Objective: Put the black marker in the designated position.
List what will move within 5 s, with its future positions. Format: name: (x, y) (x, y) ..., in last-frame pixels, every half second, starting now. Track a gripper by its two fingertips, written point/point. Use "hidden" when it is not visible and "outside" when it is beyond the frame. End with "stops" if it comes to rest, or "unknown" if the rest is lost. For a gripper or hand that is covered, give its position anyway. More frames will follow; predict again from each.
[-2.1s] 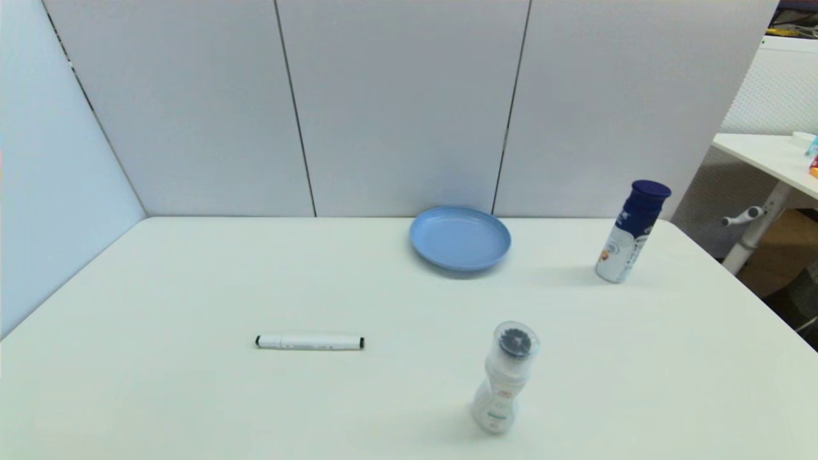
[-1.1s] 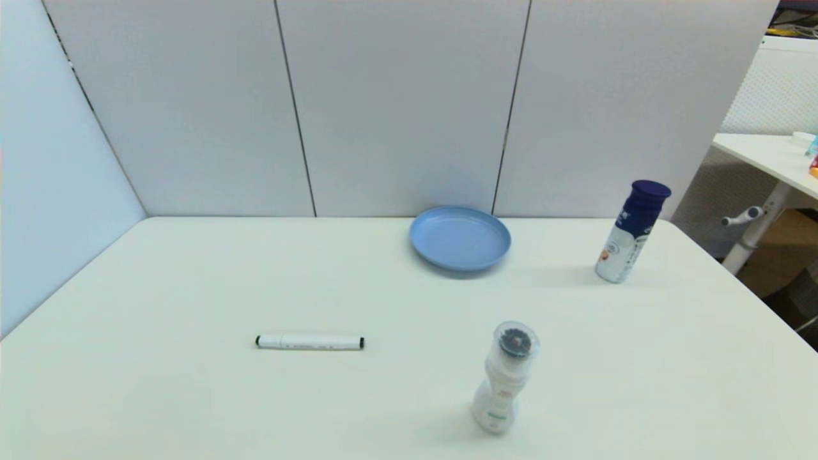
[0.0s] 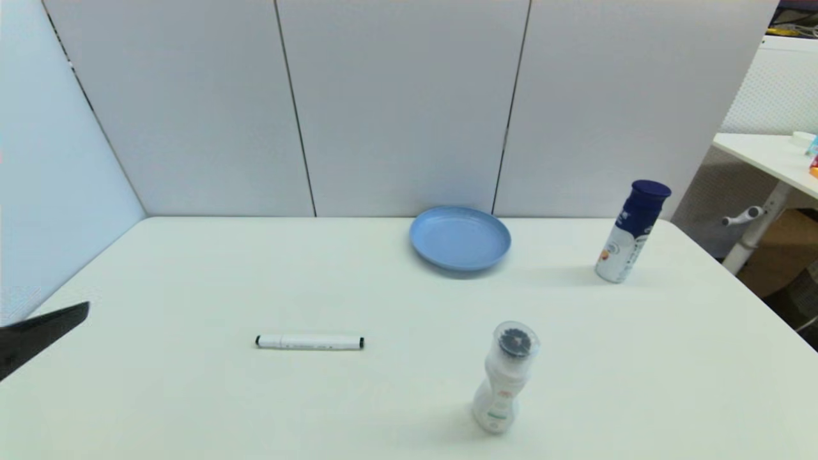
robot's left gripper: outside/(90, 303) (182, 242)/(212, 295) (283, 278)/(282, 334) (313, 306)/(310, 359) (316, 313)/(313, 366) (316, 305)/(316, 357) (316, 308)/(315, 361) (318, 310)/(317, 362) (318, 311)/(317, 364) (318, 310)/(317, 363) (317, 303)/(316, 356)

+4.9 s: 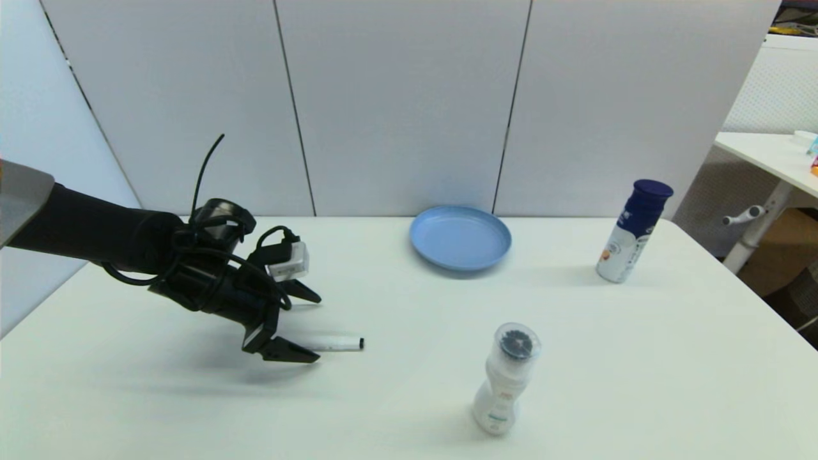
white marker with black ends: (311, 342) (311, 342) (311, 342) (311, 337) (315, 322) (332, 288) (423, 267) (472, 310) (474, 318) stops
robot's left gripper: (317, 303)/(316, 357) (316, 301)/(316, 355) (316, 301)/(316, 355) (316, 313)/(316, 346) (314, 330)/(314, 336) (335, 284)/(335, 290) (427, 262)/(427, 268) (470, 306)/(471, 313) (473, 311)/(473, 318) (472, 304)/(473, 322) (454, 275)/(457, 316)

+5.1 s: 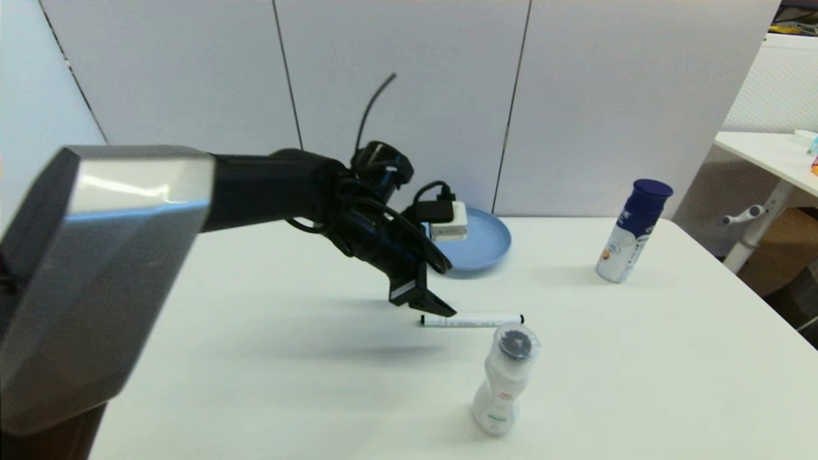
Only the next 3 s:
robot's left gripper: (445, 266)/(448, 309) (305, 239)/(317, 302) (102, 301)/(167, 368) outside/(71, 458) outside outside outside

